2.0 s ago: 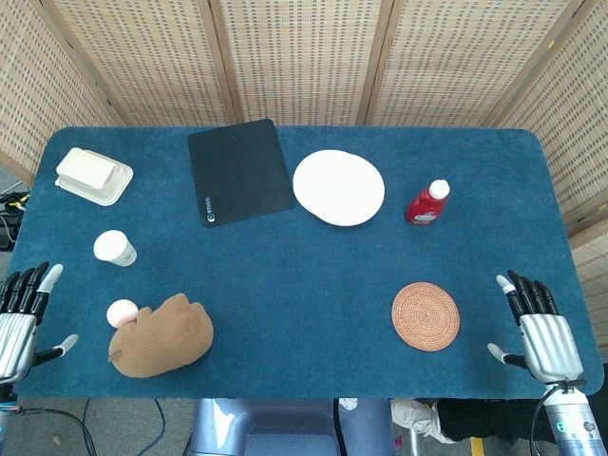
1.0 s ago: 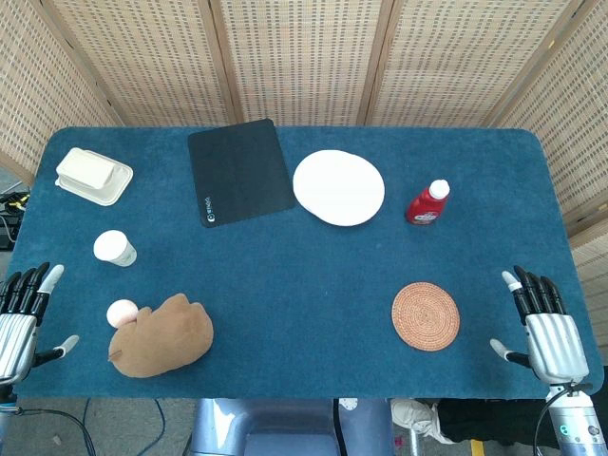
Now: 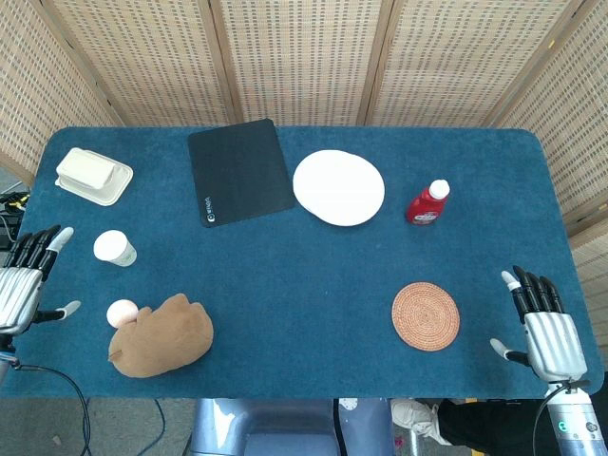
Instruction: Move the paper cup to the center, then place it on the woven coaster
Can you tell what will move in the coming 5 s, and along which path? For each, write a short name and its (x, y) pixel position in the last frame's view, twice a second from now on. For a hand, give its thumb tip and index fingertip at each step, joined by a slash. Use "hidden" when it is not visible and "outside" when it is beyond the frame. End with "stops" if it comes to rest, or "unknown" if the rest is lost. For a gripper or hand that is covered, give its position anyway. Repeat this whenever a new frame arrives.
white paper cup: (115, 248) (115, 248) (115, 248) (115, 248) (115, 249) (117, 254) (124, 244) (182, 233) (242, 241) (287, 255) (307, 258)
left robot hand: (79, 303)/(71, 229) (86, 286)/(93, 219) (90, 276)/(105, 214) (103, 274)/(118, 216) (109, 275)/(122, 226) (113, 271)/(122, 233) (120, 261)/(130, 223) (175, 252)/(190, 211) (233, 259)/(253, 219) (277, 271)/(301, 234) (293, 276)/(319, 235)
right robot hand: (492, 340)/(503, 273) (493, 339)/(505, 272) (497, 339)/(510, 272) (498, 337)/(513, 270) (500, 336)/(515, 270) (499, 336)/(515, 270) (498, 336)/(513, 270) (502, 336)/(521, 268) (510, 334)/(532, 267) (516, 333)/(542, 267) (523, 333)/(550, 267)

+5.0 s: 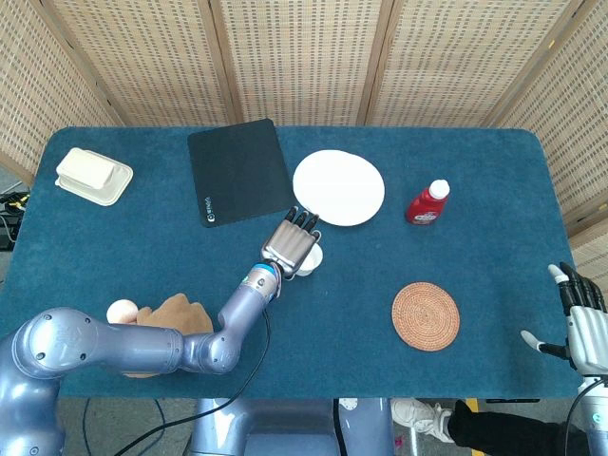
left robot hand: (293, 276)/(319, 235) (294, 281)/(328, 230) (270, 269)/(304, 209) (170, 268)/(184, 198) (94, 316)/(93, 245) (84, 339)/(81, 271) (79, 338)/(74, 268) (78, 337)/(72, 267) (78, 336)/(74, 267) (82, 336)/(80, 267) (85, 335)/(83, 267)
right robot hand: (523, 333)/(550, 267) (523, 333)/(549, 267) (518, 333)/(542, 267) (512, 334)/(533, 267) (503, 331)/(520, 264) (454, 315)/(456, 246) (384, 298)/(367, 233) (334, 294)/(310, 237) (319, 290)/(293, 238) (320, 288)/(298, 241) (319, 286)/(302, 246)

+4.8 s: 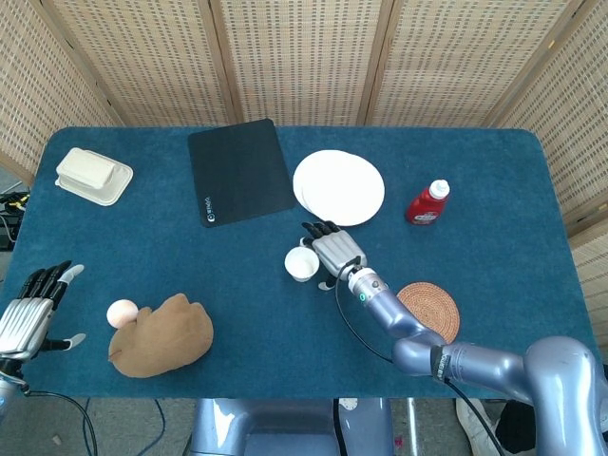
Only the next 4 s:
white paper cup: (302, 263) (303, 274) (319, 272) (342, 272) (393, 282) (424, 301) (429, 314) (429, 311) (434, 306)
right robot hand: (320, 285)/(302, 242) (317, 287)/(301, 253) (333, 284)/(318, 251) (356, 284)/(343, 251) (407, 294)/(396, 261) (438, 314)/(428, 280) (443, 328)/(433, 294) (440, 327)/(427, 280) (451, 316)/(440, 254)

